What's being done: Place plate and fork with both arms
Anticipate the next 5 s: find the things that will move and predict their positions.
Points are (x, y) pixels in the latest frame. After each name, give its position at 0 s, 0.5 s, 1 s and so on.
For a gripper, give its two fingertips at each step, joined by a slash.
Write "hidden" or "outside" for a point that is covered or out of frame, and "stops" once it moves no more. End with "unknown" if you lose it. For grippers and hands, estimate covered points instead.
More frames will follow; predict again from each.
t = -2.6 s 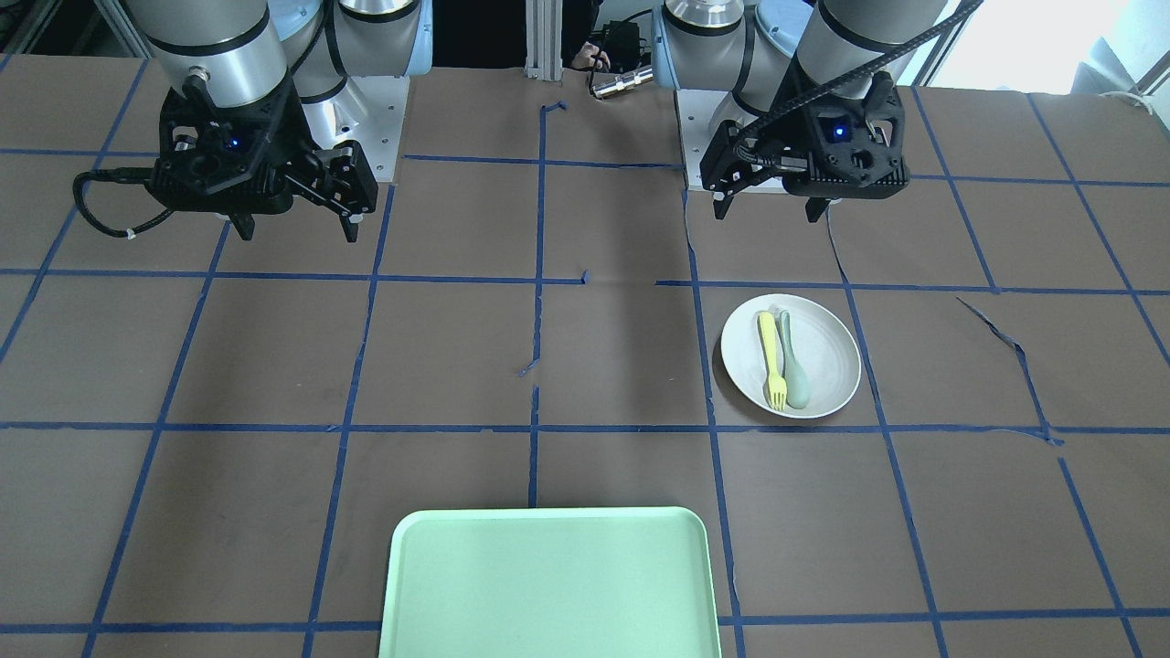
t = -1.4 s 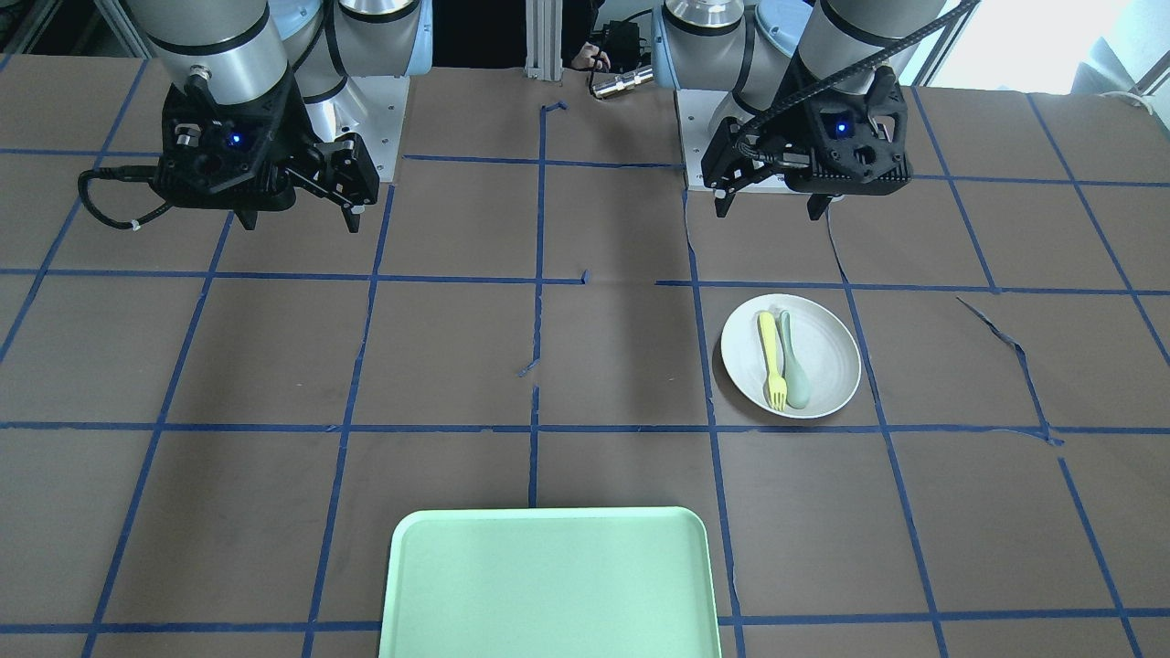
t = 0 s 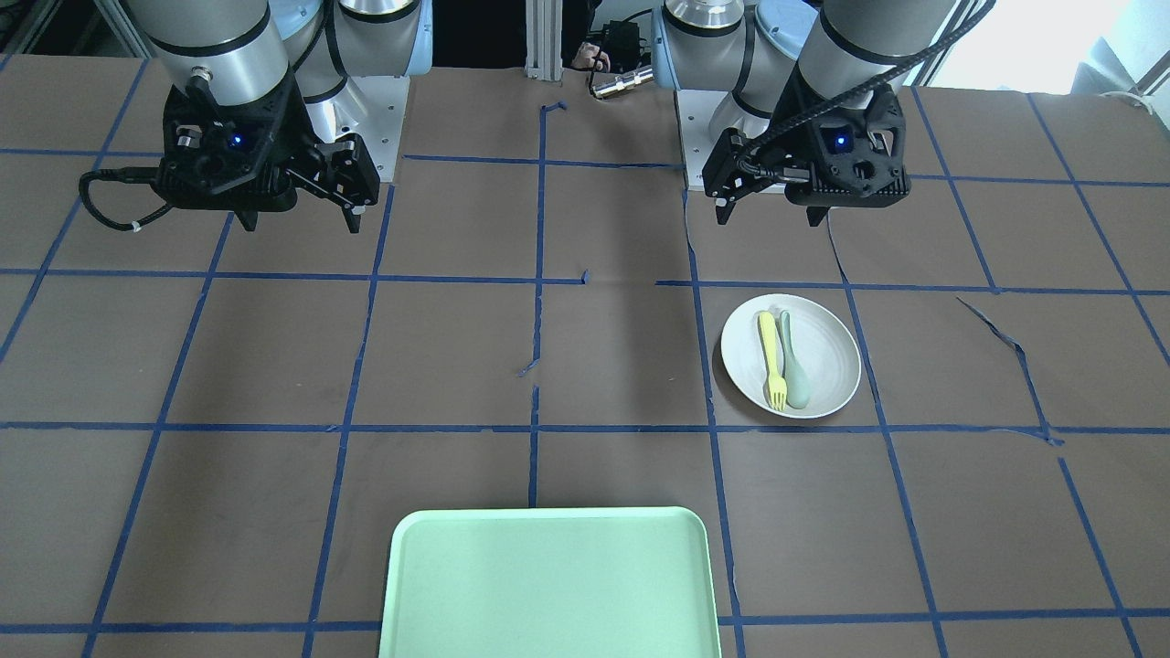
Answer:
white round plate: (790, 355) (790, 355) (790, 355) (790, 355) (791, 356) (768, 389) (728, 443) (687, 496) (637, 538) (588, 579) (556, 605)
yellow plastic fork: (771, 360) (771, 360) (771, 360) (772, 360) (773, 360) (749, 393) (709, 449) (667, 504) (619, 543) (570, 583) (539, 609)
pale green spoon: (793, 360) (793, 360) (793, 360) (794, 360) (795, 360) (772, 392) (732, 445) (691, 497) (642, 538) (593, 580) (561, 607)
robot's left gripper: (807, 220)/(724, 219) (865, 280)/(794, 288) (880, 336)/(824, 343) (872, 347)/(826, 352) (858, 352)/(835, 354) (855, 362)/(850, 362) (826, 398)/(824, 398) (759, 480)/(756, 480) (670, 572)/(666, 572) (637, 609)/(634, 609) (646, 602)/(630, 601)

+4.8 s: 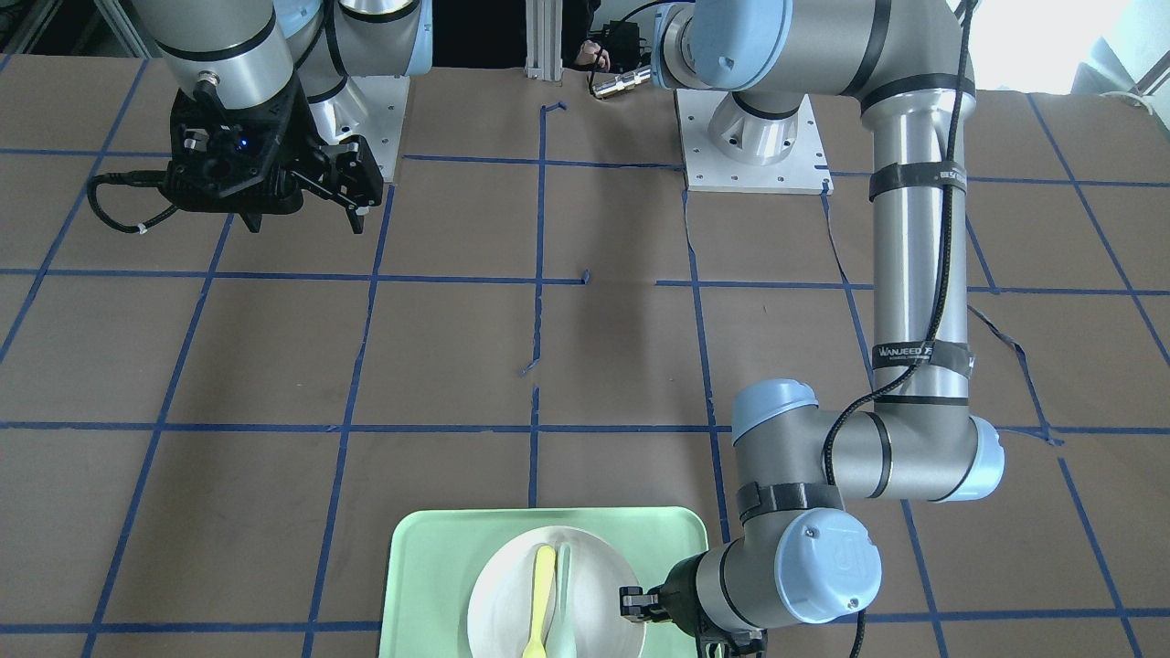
robot's left gripper: (636, 612)/(632, 611) (715, 563)/(665, 561) (789, 415)/(714, 413) (807, 289)/(727, 292) (818, 251)/(735, 253) (827, 253)/(742, 258) (815, 251)/(729, 255) stops
robot's right gripper: (357, 228)/(263, 226) (358, 228)/(264, 226) (359, 228)/(264, 226) (359, 228)/(264, 226) (360, 235)/(266, 233) (411, 282)/(319, 285) (492, 381)/(401, 382) (562, 501)/(476, 497) (577, 586)/(503, 578) (577, 602)/(512, 595) (562, 588)/(514, 583)

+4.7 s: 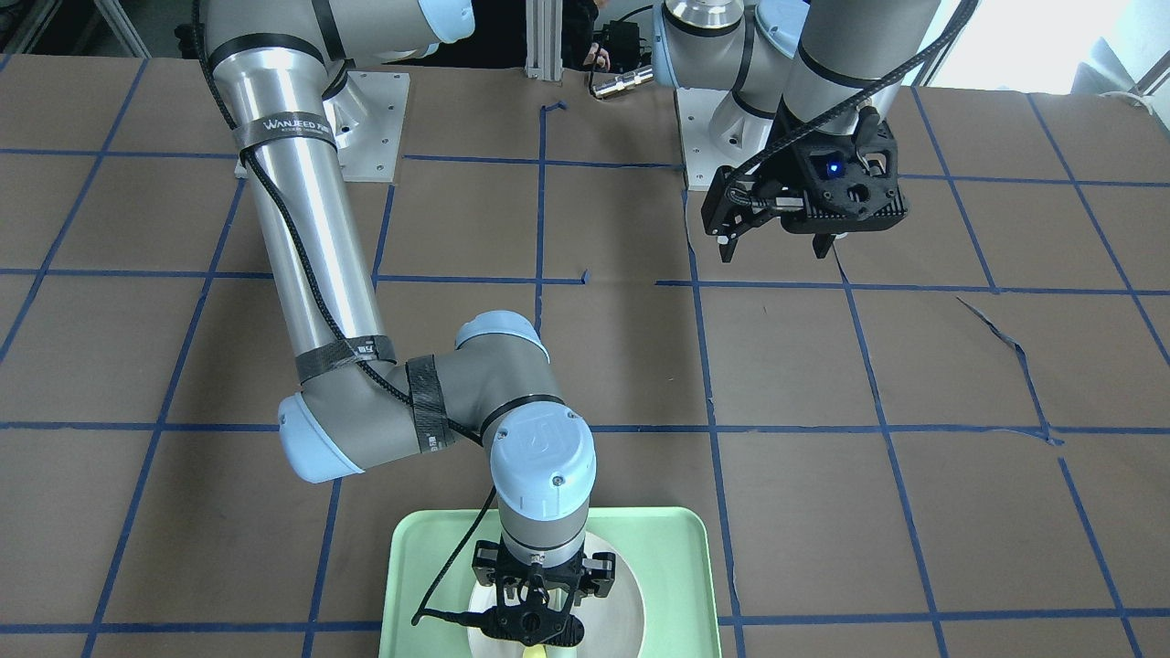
yellow plastic fork: (539, 609) (539, 609) (539, 609) (539, 609) (539, 609) (538, 609) (536, 609) (513, 610) (461, 612) (420, 614) (427, 612)
robot's right gripper: (573, 598)/(512, 591) (557, 586)/(516, 581) (558, 585)/(519, 581) (550, 587)/(518, 584) (550, 589)/(519, 586) (549, 590)/(520, 587) (542, 588)/(525, 586) (535, 587)/(517, 585) (448, 582)/(429, 582) (431, 581)/(413, 581) (441, 586)/(424, 587)

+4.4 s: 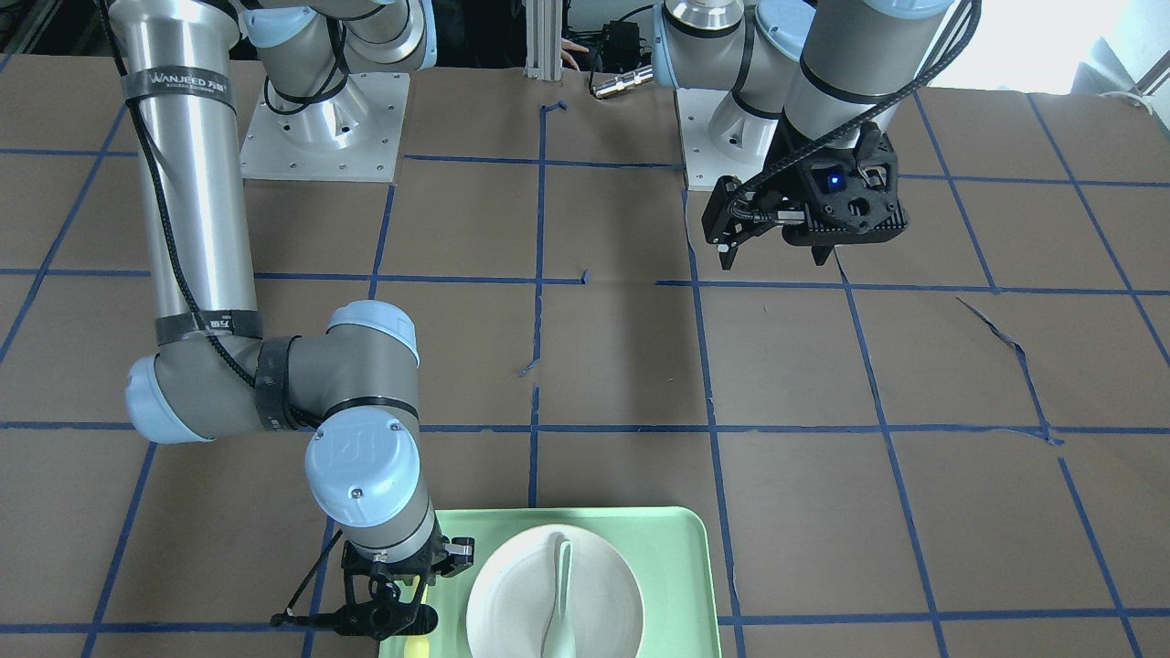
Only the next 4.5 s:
robot's left gripper: (811, 259)/(727, 264) (809, 262)/(725, 266) (810, 261)/(725, 266) (810, 260)/(726, 264) (810, 258)/(726, 263) (810, 257)/(725, 261) (809, 252)/(724, 255) (788, 244)/(704, 243) stops
robot's right gripper: (429, 578)/(410, 578) (440, 586)/(422, 587) (452, 569)/(404, 574) (405, 446)/(323, 449) (369, 283)/(286, 280) (355, 234)/(264, 230) (350, 240)/(254, 236) (356, 236)/(260, 233) (367, 239)/(272, 238) (367, 239)/(272, 238)

